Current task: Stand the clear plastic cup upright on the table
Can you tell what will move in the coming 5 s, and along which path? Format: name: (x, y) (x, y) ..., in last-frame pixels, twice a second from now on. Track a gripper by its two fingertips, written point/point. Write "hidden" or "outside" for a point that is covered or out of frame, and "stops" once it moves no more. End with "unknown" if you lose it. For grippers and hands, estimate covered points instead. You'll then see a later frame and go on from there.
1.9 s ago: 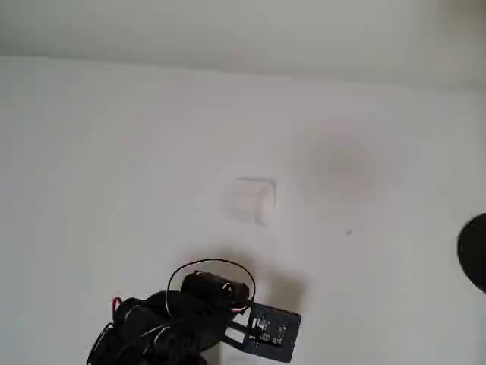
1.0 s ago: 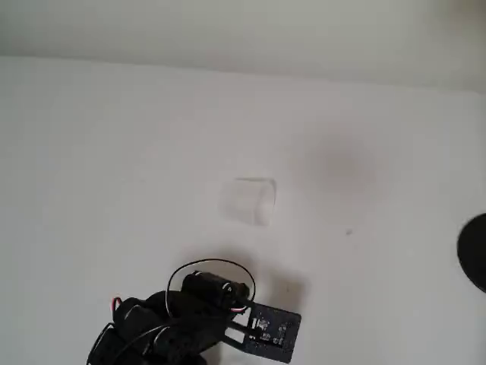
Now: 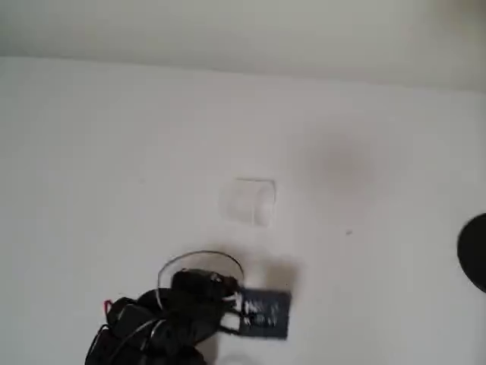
clear plastic cup: (251, 202) (251, 202) (251, 202) (251, 202) (251, 202) (243, 170) hidden hidden hidden (254, 205) (254, 205)
gripper: (239, 274)/(239, 273) (228, 257)/(224, 238) (212, 218)/(219, 145) (241, 207)/(264, 140) (257, 209)/(271, 174) (254, 178)/(262, 140) (266, 104)/(246, 60) (288, 149)/(251, 129) (287, 186)/(252, 172) (277, 212)/(213, 190) (281, 203)/(211, 177)

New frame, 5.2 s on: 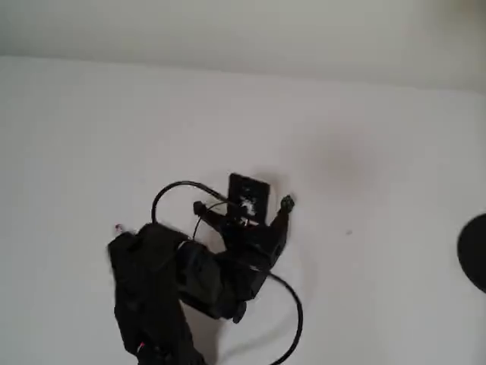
gripper: (283, 192)/(210, 162) (296, 170)/(230, 101) (252, 214)/(249, 171) (230, 263)/(230, 263) (230, 269)/(230, 269) stops

